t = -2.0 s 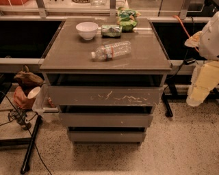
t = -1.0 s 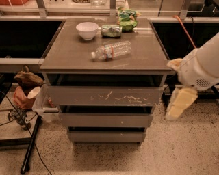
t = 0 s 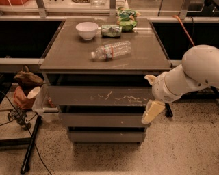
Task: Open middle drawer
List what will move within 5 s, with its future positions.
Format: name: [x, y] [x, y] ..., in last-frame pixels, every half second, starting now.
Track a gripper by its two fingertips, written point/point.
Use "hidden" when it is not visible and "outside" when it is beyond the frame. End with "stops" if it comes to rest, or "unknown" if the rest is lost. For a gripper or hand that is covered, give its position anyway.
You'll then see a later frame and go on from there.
robot gripper: [145, 77]/[145, 122] [137, 89]/[135, 131] [129, 99]/[126, 138] [124, 106]/[121, 142] [123, 108]/[118, 143] [120, 111]/[116, 144] [118, 112]/[113, 144] [117, 110]/[112, 142] [116, 109]/[111, 139] [115, 110]/[110, 140] [114, 110]/[110, 141]

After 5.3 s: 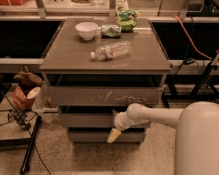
gray drawer: [106, 119] [106, 121] [106, 122] [106, 125] [106, 126] [106, 126] [106, 126] [106, 127] [105, 128] [105, 129] [105, 132]
robot gripper: [113, 111]/[109, 142] [112, 115]/[110, 147] [112, 119]/[111, 152] [111, 124]/[112, 158] [111, 125]/[112, 160] [110, 123]/[110, 156] [109, 124]/[110, 157] [110, 127]/[111, 162] [111, 131]/[112, 166] [109, 132]/[111, 168] [110, 139]/[112, 172]

